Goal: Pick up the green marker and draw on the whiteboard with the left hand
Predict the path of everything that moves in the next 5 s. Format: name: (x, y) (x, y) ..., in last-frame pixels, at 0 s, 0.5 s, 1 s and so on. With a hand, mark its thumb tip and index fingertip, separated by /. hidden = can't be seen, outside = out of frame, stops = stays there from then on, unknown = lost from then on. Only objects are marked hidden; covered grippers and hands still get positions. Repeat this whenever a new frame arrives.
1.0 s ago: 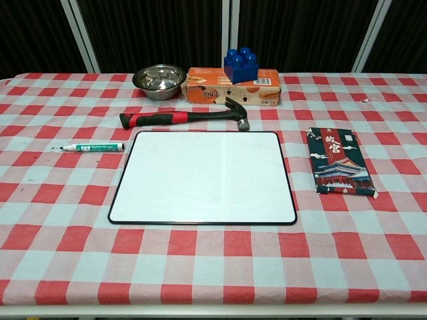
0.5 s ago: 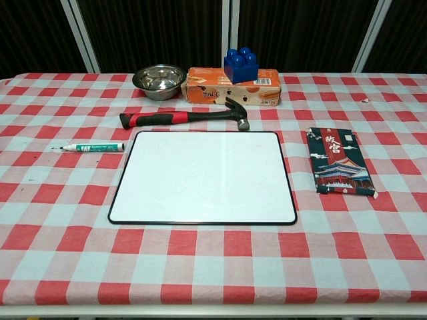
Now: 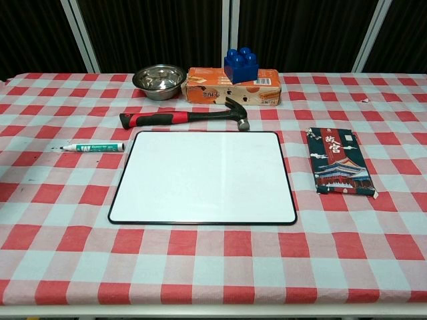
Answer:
green and white marker: (93, 147) (93, 147) (93, 147) (93, 147) (93, 149) (116, 136) (153, 138) (174, 155) (193, 158) (209, 145) (192, 152)
left robot hand: outside (66, 133)/(78, 113) (93, 151)/(103, 134) (98, 154)/(105, 140) (99, 153)/(103, 142) (122, 139)/(122, 129) (156, 141)/(155, 131) (176, 159)/(179, 145) (196, 162)/(200, 148) (211, 149)/(215, 135) (195, 155)/(198, 142)

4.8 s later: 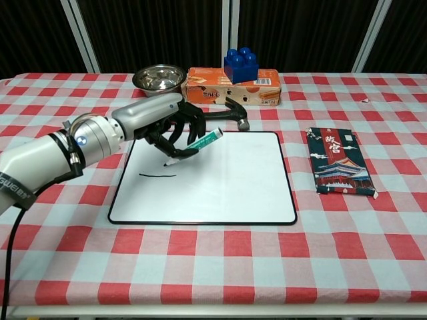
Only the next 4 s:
green and white marker: (195, 148) (187, 158) (186, 158) (192, 153) (190, 160) (205, 170) (174, 149) (110, 136) (75, 155)
left robot hand: (197, 151)/(201, 138) (190, 161)/(194, 148) (190, 162)/(193, 148) (196, 156)/(199, 143) (194, 163)/(197, 150) (209, 173)/(212, 161) (179, 153)/(182, 141) (115, 138)/(123, 125) (81, 155)/(95, 137)

